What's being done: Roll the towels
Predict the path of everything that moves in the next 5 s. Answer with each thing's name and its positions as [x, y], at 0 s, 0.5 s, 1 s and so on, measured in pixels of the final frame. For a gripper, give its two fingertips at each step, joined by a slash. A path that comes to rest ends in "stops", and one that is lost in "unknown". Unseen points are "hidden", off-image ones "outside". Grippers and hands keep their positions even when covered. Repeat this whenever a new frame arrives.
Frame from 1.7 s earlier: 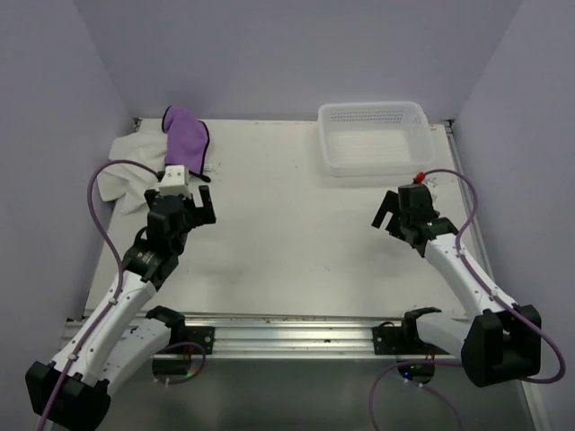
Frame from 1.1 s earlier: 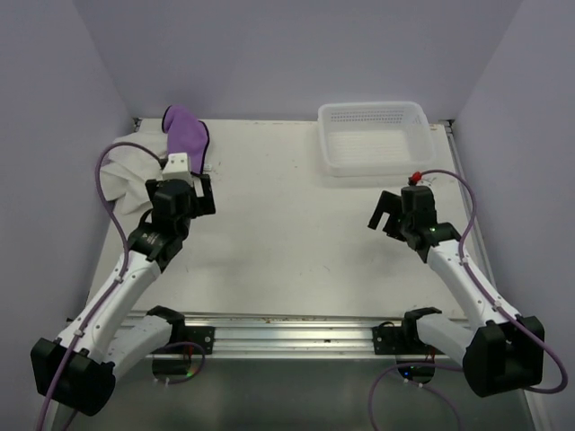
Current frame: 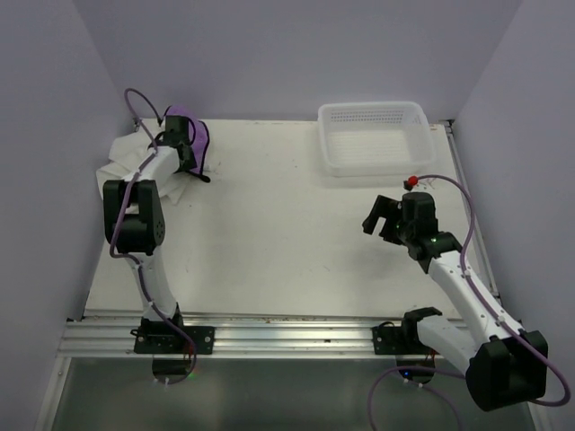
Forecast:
purple and black towel: [186, 142] [188, 141] [202, 153] [244, 202] [250, 213] [254, 216] [257, 219] [268, 228] [272, 237] stops
white plastic basket: [375, 137] [375, 137] [375, 137] [375, 137] [377, 137] [384, 135] [402, 132] stops
robot's left gripper: [171, 171]/[186, 168] [178, 158]/[178, 158] [219, 149]/[219, 149] [253, 225]/[253, 225] [263, 230]/[263, 230] [267, 234]/[267, 234] [268, 235]/[268, 235] [280, 245]/[283, 246] [272, 255]/[296, 265] [249, 268]/[269, 270] [245, 272]/[266, 271]
robot's right gripper: [364, 224]/[392, 232] [364, 225]/[391, 233] [359, 201]/[380, 209] [306, 148]/[322, 149] [288, 159]/[305, 159] [309, 154]/[327, 155] [325, 146]/[344, 148] [321, 156]/[342, 157] [357, 193]/[376, 195] [340, 264]/[353, 264] [324, 284]/[338, 281]

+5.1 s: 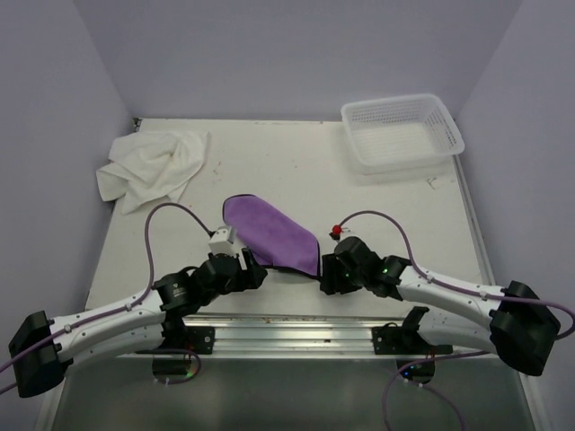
purple and black towel: [272, 238] [272, 238] [277, 239] [281, 240] [281, 239] [281, 239] [282, 237] [283, 234] [282, 234] [281, 235] [288, 248]
robot's left gripper: [244, 272]/[265, 271] [240, 276]/[263, 274] [237, 270]/[260, 268] [238, 259]/[249, 257] [246, 259]/[254, 258] [248, 260]/[259, 258] [256, 257]/[266, 256] [259, 259]/[259, 259] [242, 236]/[242, 236] [216, 214]/[216, 214] [226, 237]/[226, 237]
robot's right gripper: [321, 287]/[335, 284] [325, 283]/[325, 283] [333, 278]/[333, 278] [341, 286]/[341, 286] [341, 287]/[341, 287] [341, 286]/[341, 286] [341, 286]/[341, 286] [341, 286]/[341, 286] [344, 247]/[344, 247] [363, 219]/[363, 219] [366, 239]/[366, 239]

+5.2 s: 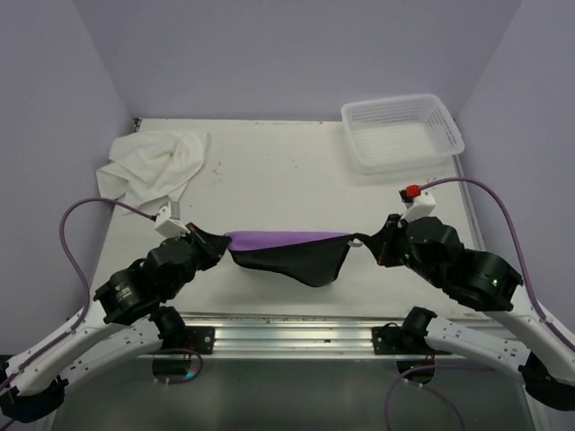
purple and black towel: [291, 253] [291, 249] [289, 242] [289, 246] [288, 249] [287, 250] stops
robot's left gripper: [228, 237]/[228, 237] [241, 226]/[241, 226] [246, 204]/[246, 204] [252, 206]/[252, 206] [244, 226]/[244, 226] [239, 232]/[239, 232] [237, 241]/[237, 241] [235, 246]/[235, 246] [235, 248]/[235, 248] [229, 257]/[242, 251] [226, 243]/[237, 239]
robot's right gripper: [366, 239]/[366, 239] [362, 230]/[362, 230] [358, 221]/[358, 221] [350, 236]/[350, 236] [345, 249]/[345, 249] [348, 264]/[348, 264] [345, 271]/[345, 271] [342, 279]/[342, 279] [343, 281]/[343, 281] [336, 284]/[351, 280] [338, 277]/[350, 275]

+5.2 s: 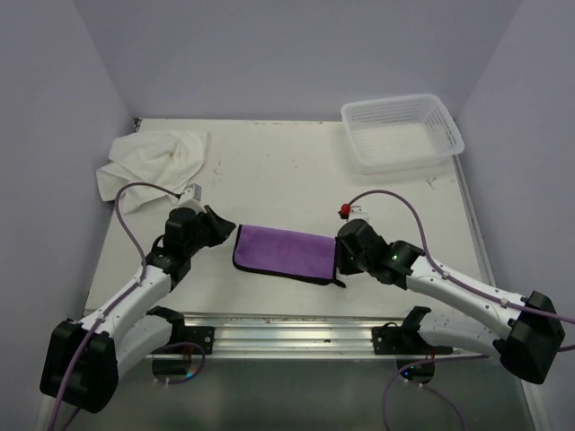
robot's left gripper: [234, 225]/[234, 225] [256, 227]/[256, 227] [251, 233]/[251, 233] [251, 232]/[251, 232] [249, 233]/[249, 233] [247, 233]/[247, 233] [246, 233]/[246, 233] [245, 233]/[245, 233] [245, 235]/[245, 235] [244, 231]/[246, 230] [235, 236]/[247, 233]
robot's right gripper: [336, 263]/[337, 263] [292, 233]/[292, 233] [278, 237]/[278, 237] [280, 243]/[280, 243] [288, 237]/[288, 237] [307, 232]/[308, 232] [318, 231]/[322, 231] [326, 232]/[332, 233] [326, 213]/[337, 213] [337, 251]/[347, 252] [330, 253]/[341, 254]

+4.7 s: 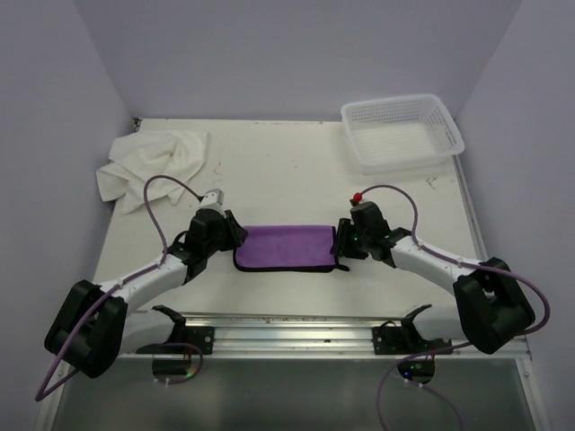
purple and black towel: [286, 248] [286, 248] [286, 248] [298, 247] [311, 242] [302, 244] [298, 245] [298, 245] [306, 243] [311, 242] [313, 242]
robot's left gripper: [239, 233]/[246, 232] [231, 237]/[244, 235] [224, 213]/[247, 209] [209, 201]/[236, 201] [207, 209]/[235, 209] [202, 209]/[231, 208] [199, 207]/[228, 206] [199, 208]/[228, 207] [200, 210]/[229, 209] [216, 211]/[243, 210] [258, 223]/[275, 223]
robot's right gripper: [331, 251]/[341, 252] [329, 251]/[339, 252] [329, 251]/[331, 251] [346, 248]/[346, 248] [345, 224]/[345, 224] [305, 237]/[305, 237] [287, 236]/[287, 236] [296, 237]/[296, 237] [325, 233]/[334, 230] [335, 228]/[356, 222] [350, 233]/[367, 232]

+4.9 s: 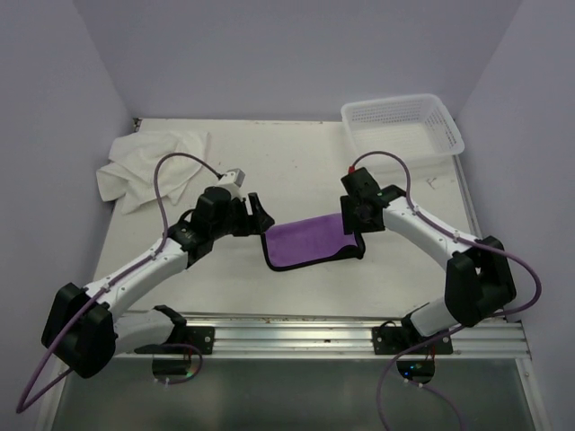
robot's left gripper: [253, 221]/[272, 220] [264, 234]/[273, 234] [270, 238]/[272, 237] [270, 239]/[271, 238] [270, 237]/[270, 237] [270, 238]/[270, 238] [269, 238]/[269, 238] stops
robot's right gripper: [351, 232]/[369, 229] [356, 254]/[367, 254] [351, 252]/[361, 252] [358, 250]/[358, 250] [358, 238]/[358, 238] [362, 243]/[377, 239] [359, 232]/[378, 232] [349, 234]/[363, 235] [348, 233]/[360, 233] [349, 230]/[364, 230] [346, 228]/[359, 227]

